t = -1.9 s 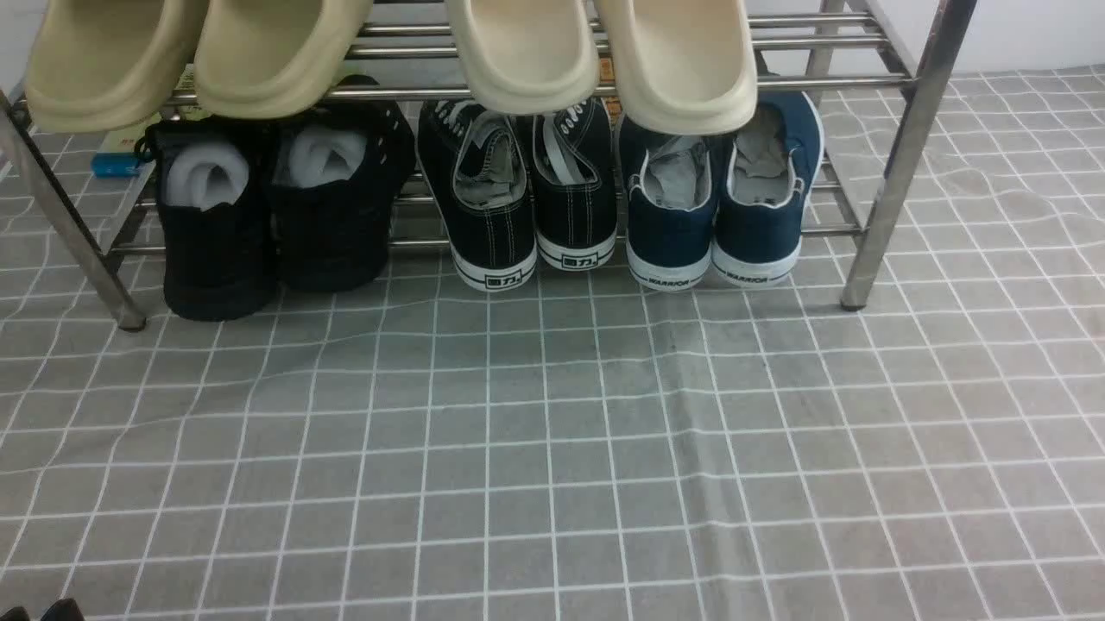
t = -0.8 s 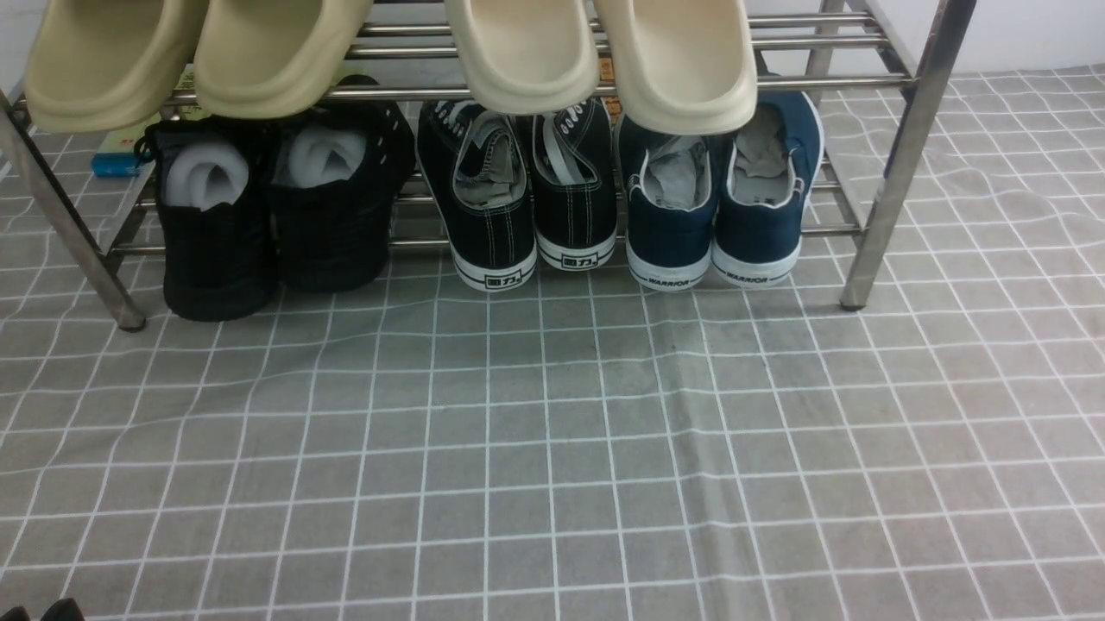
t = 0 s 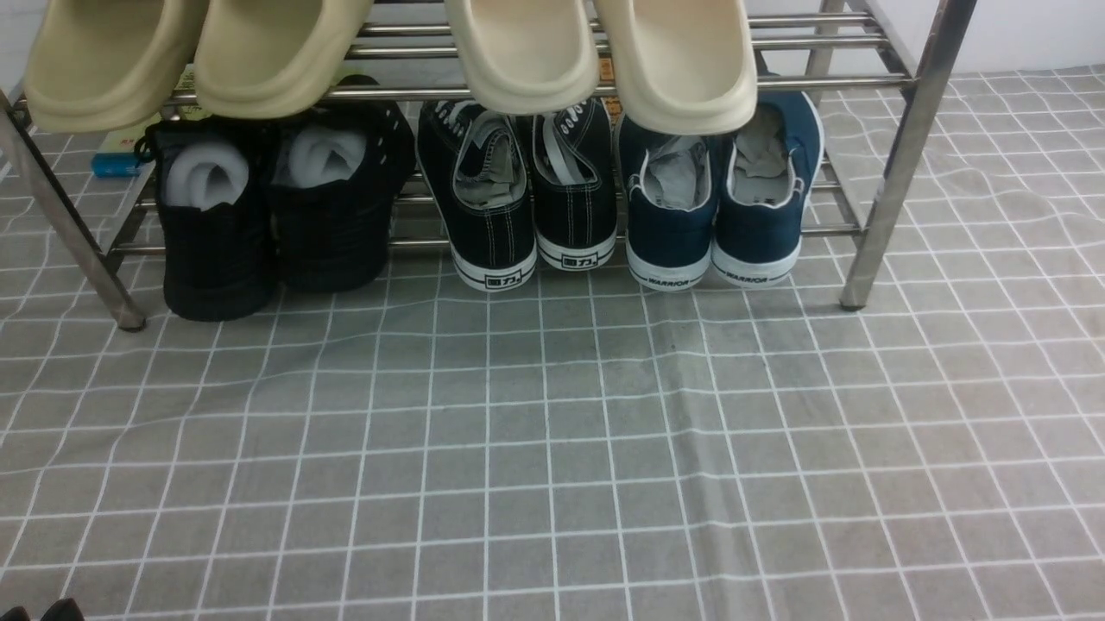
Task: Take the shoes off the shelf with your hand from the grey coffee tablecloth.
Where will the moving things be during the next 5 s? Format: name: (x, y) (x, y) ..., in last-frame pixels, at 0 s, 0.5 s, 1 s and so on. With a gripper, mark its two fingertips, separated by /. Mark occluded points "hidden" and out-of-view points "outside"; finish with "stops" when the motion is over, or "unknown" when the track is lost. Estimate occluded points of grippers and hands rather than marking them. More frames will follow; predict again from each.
navy slip-on shoe: (668, 193) (668, 193) (668, 193) (668, 193) (668, 193) (668, 193) (671, 198) (692, 237) (731, 332) (748, 372) (732, 326)
robot's right gripper: outside outside (849, 432)/(854, 431) (668, 296)/(706, 267) (646, 250)/(679, 201) (633, 252)/(664, 203) (644, 257)/(665, 224) (716, 236)/(721, 229) (757, 266)/(762, 259) (772, 372)/(777, 364) (755, 235)/(759, 227)

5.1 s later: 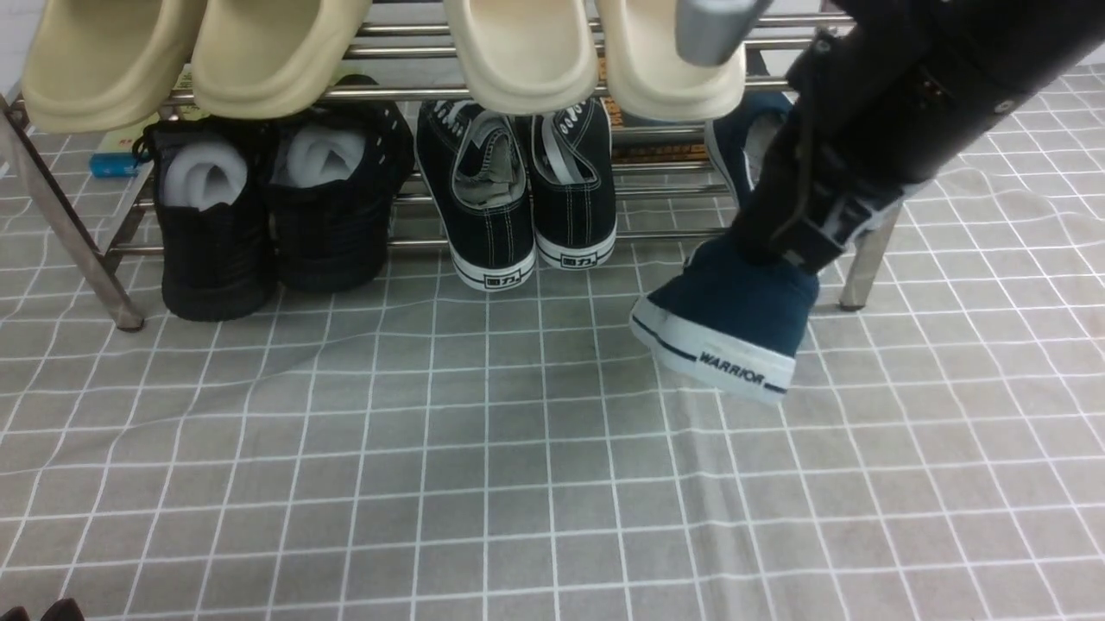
navy slip-on shoe: (729, 317) (704, 388) (708, 493) stops
navy slip-on shoe: (772, 188) (772, 188) (772, 188) (772, 188) (772, 189) (772, 192) (807, 246) (845, 375) (855, 466) (854, 484) (852, 483)
robot's right gripper: (747, 241)/(752, 233) (703, 319)/(707, 312) (676, 455)/(712, 409) (734, 284)/(793, 243) (731, 213)/(791, 180) (718, 239)/(770, 205) (810, 260)/(816, 256) (847, 418)/(855, 415) (844, 534)/(851, 531) (847, 607)/(876, 599) (934, 463)/(954, 452)

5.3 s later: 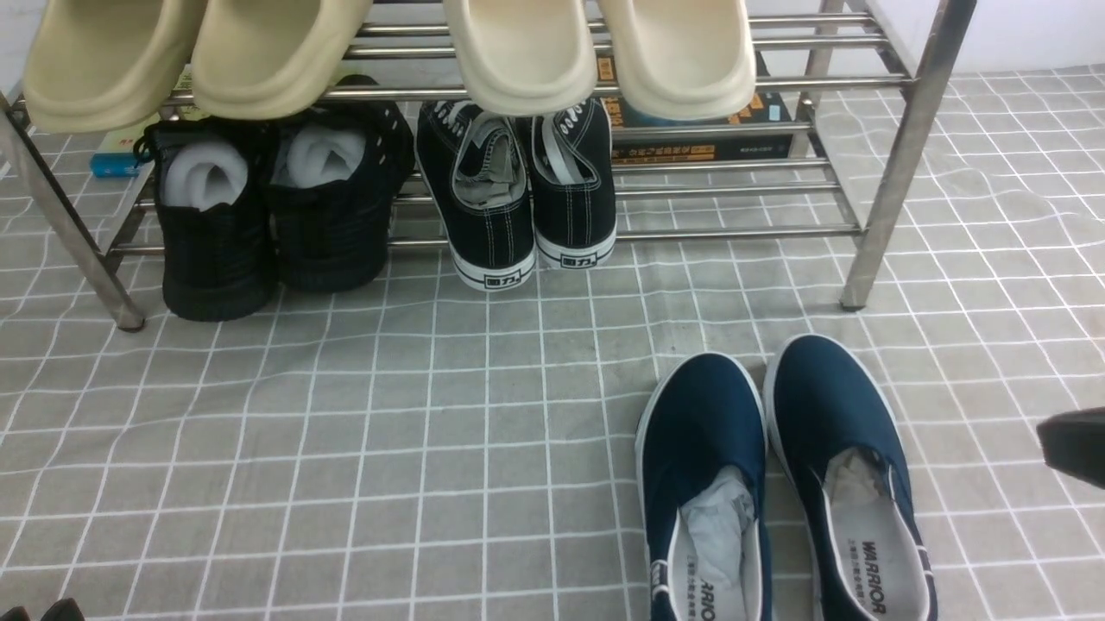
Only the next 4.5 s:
robot's right gripper: (1050, 444)/(1050, 444) (1003, 428)/(1003, 428) (1003, 428)/(1004, 427) outside outside outside stops

